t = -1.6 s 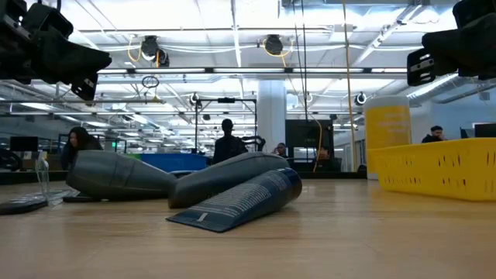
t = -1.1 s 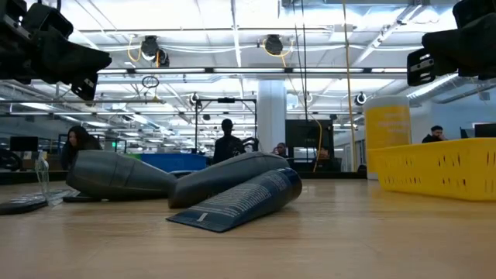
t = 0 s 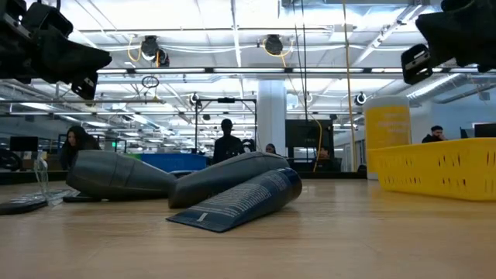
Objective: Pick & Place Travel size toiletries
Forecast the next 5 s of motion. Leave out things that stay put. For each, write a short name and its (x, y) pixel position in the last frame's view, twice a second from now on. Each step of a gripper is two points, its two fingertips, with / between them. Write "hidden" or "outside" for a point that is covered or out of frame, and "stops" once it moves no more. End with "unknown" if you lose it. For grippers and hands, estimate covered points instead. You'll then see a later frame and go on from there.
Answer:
wide black comb: (87, 197) (87, 197) (87, 197) (87, 197) (86, 197) (83, 197) (80, 197) (77, 197) stops
black comb in clear plastic wrapper: (28, 201) (28, 201) (28, 201) (28, 201) (28, 201) (24, 200) (18, 199) (12, 199) stops
robot's left gripper: (111, 55)/(109, 53) (114, 24)/(113, 22) (136, 70)/(134, 68) (80, 158)/(75, 152) (84, 183)/(82, 175) (101, 193)/(98, 186) (119, 184)/(118, 183) (150, 138)/(150, 137) (171, 82)/(170, 81) (165, 81)/(164, 80) (163, 80)/(162, 79)
robot's right gripper: (417, 43)/(417, 43) (369, 98)/(368, 98) (280, 115)/(276, 117) (265, 97)/(261, 100) (277, 85)/(269, 92) (278, 83)/(270, 90) (277, 83)/(270, 90) (270, 88)/(264, 94) (247, 134)/(261, 136) (255, 173)/(275, 177) (262, 173)/(269, 174)

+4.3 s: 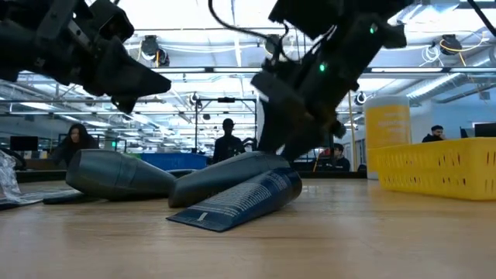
small dark tube: hidden (293, 184) (287, 115) hidden hidden hidden hidden hidden hidden hidden hidden
robot's left gripper: (170, 84)/(169, 84) (162, 79)/(161, 79) (162, 82)/(162, 81) (162, 83)/(161, 82) (162, 83)/(161, 83) (162, 83)/(161, 83) (168, 57)/(167, 56) (192, 91)/(192, 90) (185, 155)/(197, 154) (188, 179)/(198, 183) (185, 177)/(185, 178)
robot's right gripper: (261, 160)/(281, 164) (261, 188)/(275, 187) (280, 114)/(284, 116) (452, 93)/(458, 92) outside outside (379, 66)/(385, 82) (302, 62)/(297, 74) (274, 152)/(282, 153) (277, 163)/(284, 160) (281, 171)/(287, 167)

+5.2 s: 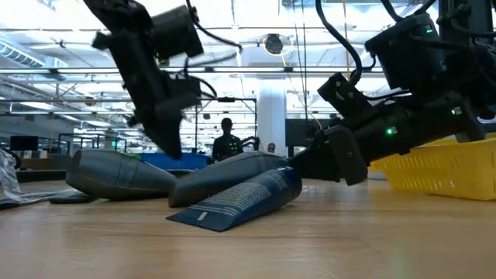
small dark gray container: (177, 178) (177, 178) (177, 178) (179, 178) (190, 170) (189, 163) (185, 156) (181, 149) hidden hidden hidden
robot's left gripper: (178, 157)/(178, 157) (159, 126)/(161, 125) (161, 144)/(134, 150) (186, 180)/(157, 199) (191, 188)/(179, 196) (192, 143)/(192, 144) (188, 133)/(189, 133) (181, 154)/(182, 154) (179, 143)/(186, 140) (168, 120)/(169, 116) (172, 133)/(171, 118)

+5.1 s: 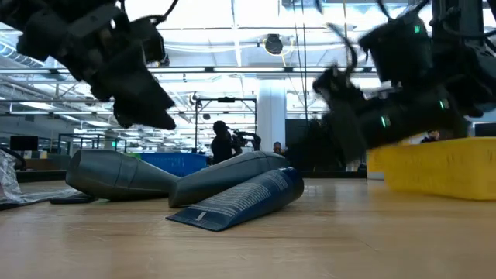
gray tapered bottle: (119, 175) (119, 175) (118, 175) (122, 147) (132, 100) (124, 134) (115, 152) (115, 167) hidden hidden hidden
robot's left gripper: (175, 125)/(170, 105) (147, 141)/(143, 118) (127, 194)/(132, 193) (112, 163)/(119, 164) (128, 108)/(141, 110) (124, 147)/(139, 148) (120, 160)/(136, 160) (119, 159)/(140, 159) (168, 120)/(181, 109) (175, 130)/(186, 115) (195, 162)/(209, 156)
robot's right gripper: (269, 155)/(274, 155) (272, 20)/(277, 27) (275, 29)/(279, 34) (275, 34)/(279, 36) (275, 34)/(279, 36) (275, 35)/(279, 37) (275, 35)/(279, 37) (275, 33)/(279, 36) (274, 61)/(275, 69) (261, 90)/(256, 107) (268, 161)/(252, 174)

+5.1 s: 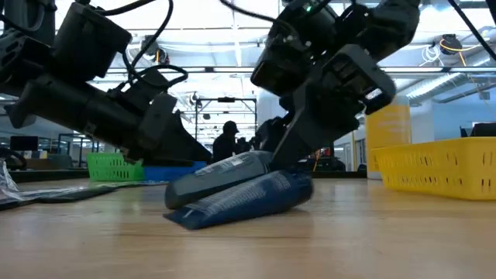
gray labeled bottle: (224, 179) (206, 177) (193, 158) (183, 132) (178, 125) (149, 97) (126, 124) (114, 151) hidden hidden hidden
robot's left gripper: (197, 163)/(211, 158) (201, 148)/(211, 140) (188, 58)/(178, 64) (187, 114)/(179, 125) (190, 128)/(187, 135) (157, 101)/(158, 107) (121, 125)/(133, 130) (119, 158)/(131, 161) (118, 161)/(132, 165) (145, 126)/(160, 126) (165, 126)/(166, 120)
robot's right gripper: (272, 163)/(254, 175) (251, 176)/(241, 177) (206, 128)/(208, 132) (201, 117)/(206, 121) (201, 116)/(206, 120) (223, 85)/(230, 95) (260, 116)/(263, 128) (265, 113)/(265, 126) (264, 109)/(264, 123) (258, 95)/(261, 110) (247, 121)/(255, 131)

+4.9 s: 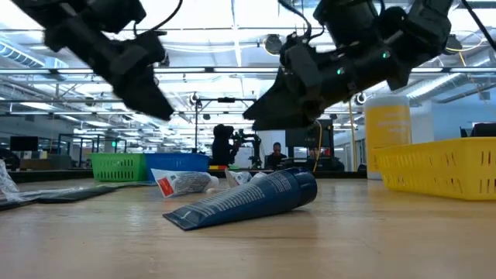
thin black comb: (136, 184) (136, 184) (136, 185) (133, 185) (130, 185) (130, 185) (130, 185) (129, 186) (128, 180) (129, 171) (160, 130)
wide black comb: (75, 195) (75, 195) (75, 195) (75, 195) (60, 199) stops
robot's left gripper: (172, 120)/(174, 113) (104, 160)/(124, 153) (126, 189)/(145, 189) (129, 190)/(137, 191) (136, 166)/(142, 164) (144, 160)/(150, 157) (134, 172)/(148, 170) (137, 184)/(146, 184) (141, 181)/(143, 181) (145, 173)/(145, 173) (170, 110)/(170, 110)
robot's right gripper: (247, 118)/(255, 128) (247, 128)/(252, 133) (243, 119)/(249, 126) (240, 52)/(243, 67) outside/(267, 7) outside/(274, 5) stops

